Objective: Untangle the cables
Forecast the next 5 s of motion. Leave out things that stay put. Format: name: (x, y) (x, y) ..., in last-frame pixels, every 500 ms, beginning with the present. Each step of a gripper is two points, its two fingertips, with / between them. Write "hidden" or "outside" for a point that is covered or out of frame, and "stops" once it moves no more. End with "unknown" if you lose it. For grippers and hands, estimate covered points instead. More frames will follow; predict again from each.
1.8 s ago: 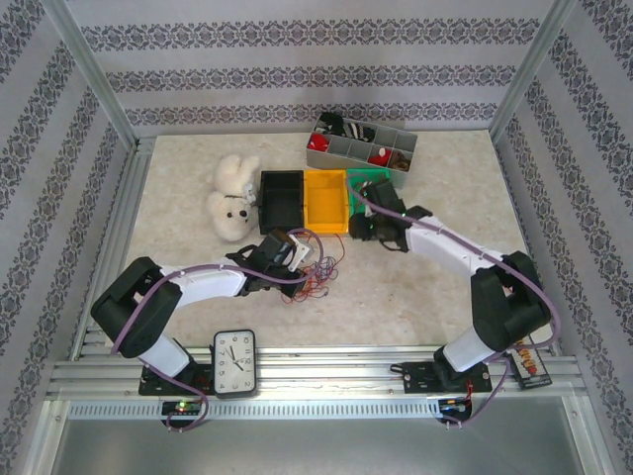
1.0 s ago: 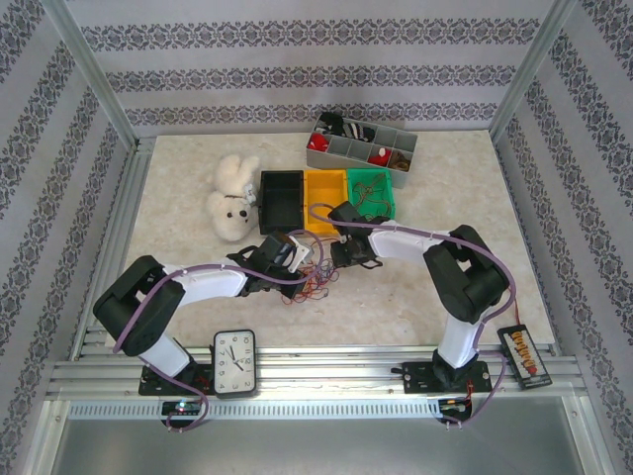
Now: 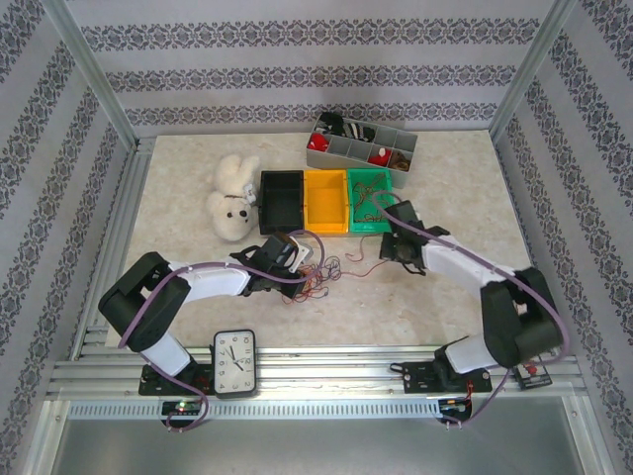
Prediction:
red cable: (363, 258) (371, 232) (379, 205) (370, 201) stops
robot's right gripper: (395, 249)/(395, 249) (446, 232)/(447, 233) (442, 185)/(442, 186) (398, 178)/(399, 178) (389, 180)/(390, 180) (371, 202)/(371, 202) (366, 191)/(375, 190) (382, 177)/(394, 178) (357, 194)/(369, 193) (351, 221)/(364, 220) (337, 262)/(348, 259)

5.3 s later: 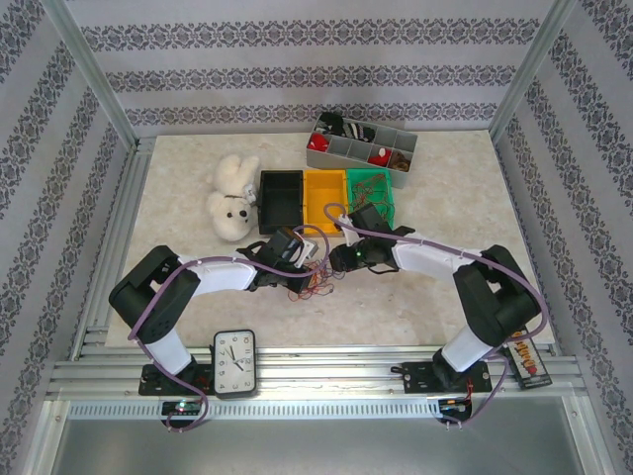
dark purple cable: (329, 269) (330, 268) (387, 260) (444, 251) (379, 222) (325, 198) (323, 206) stops
robot's left gripper: (307, 278)/(308, 279) (307, 278)/(308, 279) (307, 278)/(308, 279) (298, 274)/(299, 274) (298, 267)/(307, 271) (269, 244)/(291, 248) (274, 263)/(289, 267) (271, 268)/(287, 271) stops
robot's right gripper: (333, 262)/(342, 260) (336, 254)/(336, 254) (423, 231)/(423, 231) (455, 237)/(455, 237) (370, 184)/(371, 184) (321, 176)/(334, 175) (311, 239)/(323, 235) (302, 264)/(312, 260) (293, 261)/(303, 258) stops

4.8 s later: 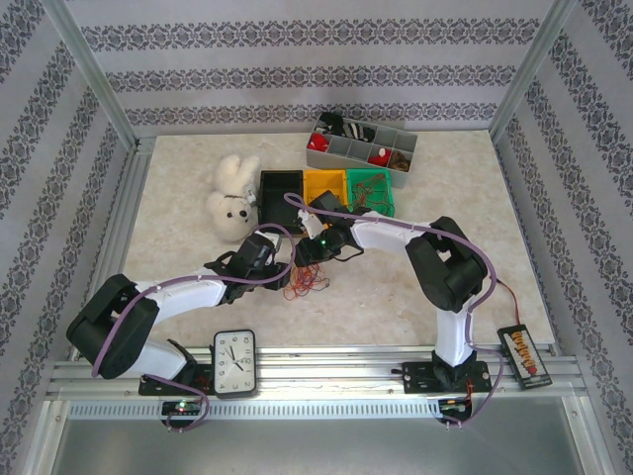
dark purple cable: (308, 277) (309, 274) (314, 267) (318, 260) (324, 244) (333, 223) (336, 207) (341, 191) (384, 139) (455, 156) (359, 175)
robot's left gripper: (269, 267)/(285, 271) (269, 267)/(285, 271) (273, 270)/(288, 274) (296, 267)/(306, 270) (298, 273)/(298, 273) (298, 272)/(298, 273) (297, 273)/(298, 273) (297, 273)/(298, 273) (296, 273)/(296, 273) (297, 271)/(298, 272) (265, 232)/(291, 236)
robot's right gripper: (296, 262)/(305, 260) (290, 259)/(299, 257) (302, 248)/(302, 248) (311, 241)/(312, 241) (344, 198)/(345, 198) (377, 150)/(377, 150) (368, 112)/(368, 112) (372, 87)/(372, 87) (413, 68)/(414, 68) (441, 76)/(442, 76) (355, 107)/(356, 107)

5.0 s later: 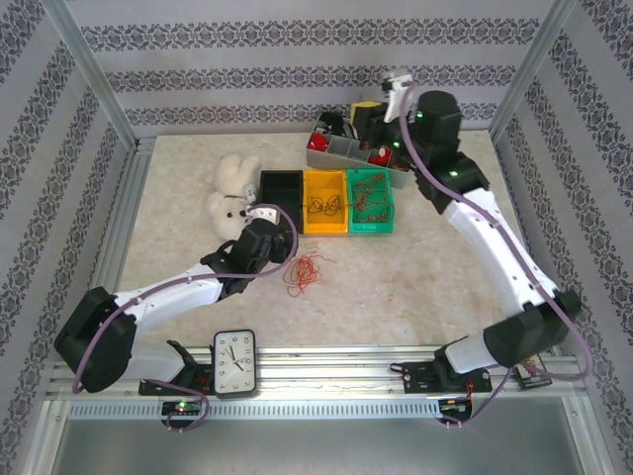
dark purple cable: (359, 175) (323, 187) (322, 192) stops
robot's left gripper: (264, 232)/(290, 235) (236, 234)/(265, 230) (234, 240)/(263, 236) (239, 243)/(268, 240) (254, 253)/(281, 256) (263, 261)/(287, 266) (272, 267)/(294, 274) (279, 275)/(296, 281) (284, 273)/(284, 274) (284, 270)/(285, 270) (283, 260)/(284, 261)
robot's right gripper: (354, 108)/(354, 108) (319, 138)/(320, 138) (317, 154)/(317, 154) (310, 181)/(319, 180) (314, 203)/(327, 200) (305, 260)/(317, 255) (305, 259)/(318, 254) (308, 252)/(309, 251) (341, 226)/(342, 226) (310, 256)/(322, 252) (303, 264)/(316, 259)

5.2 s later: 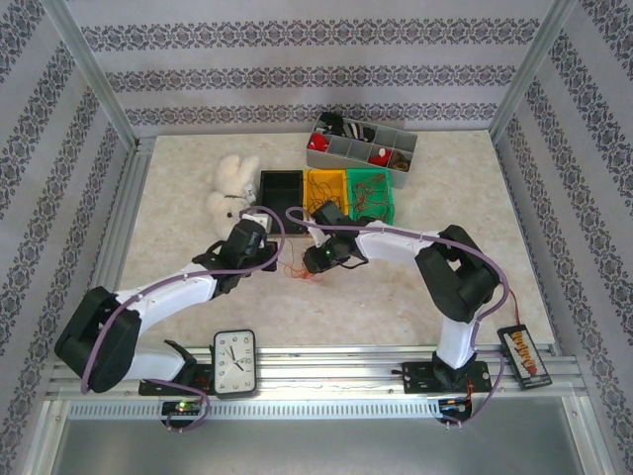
orange cable: (300, 267) (320, 258) (326, 257) (329, 257) (332, 257) (335, 257) (326, 251) (310, 238) (287, 219) (268, 204) (207, 194)
orange cable: (311, 269) (339, 261) (345, 261) (346, 262) (347, 262) (347, 262) (349, 261) (351, 257) (354, 252) (356, 251) (231, 254)
robot's left gripper: (272, 248)/(273, 248) (234, 231)/(234, 231) (266, 250)/(276, 251) (292, 255)/(308, 261) (297, 248)/(312, 254) (308, 243)/(311, 244) (292, 228)/(292, 228) (265, 216)/(265, 216) (225, 194)/(225, 194) (189, 165)/(190, 165) (142, 130)/(143, 130)
robot's right gripper: (310, 265)/(317, 262) (350, 261)/(351, 261) (358, 260)/(359, 260) (357, 262)/(359, 262) (357, 263)/(359, 263) (357, 263)/(359, 264) (362, 265)/(368, 266) (371, 264)/(372, 264) (367, 255)/(368, 255) (372, 260)/(378, 261) (370, 259)/(379, 262)

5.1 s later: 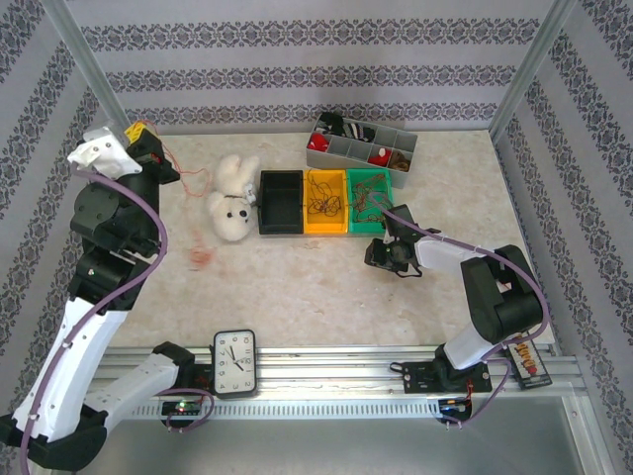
orange cable: (192, 192) (239, 189) (267, 192) (261, 201) (243, 215) (265, 184) (276, 170) (283, 167) (285, 183) (285, 195) (284, 199)
orange cable: (200, 254) (224, 258) (288, 258) (299, 258) (299, 254) (313, 261) (319, 264) (323, 265) stops
robot's left gripper: (143, 126)/(144, 126) (220, 122)/(221, 123) (224, 115)/(225, 115) (223, 146)/(223, 146) (214, 144)/(214, 144) (218, 101)/(218, 101) (254, 85)/(255, 85) (254, 61)/(255, 61) (257, 108)/(258, 108) (266, 162)/(267, 162) (258, 168)/(283, 165)
robot's right gripper: (370, 259)/(379, 262) (364, 260)/(375, 261) (347, 252)/(359, 252) (314, 258)/(328, 254) (312, 264)/(316, 262) (331, 268)/(331, 267) (341, 271)/(342, 271) (343, 271)/(343, 271) stops

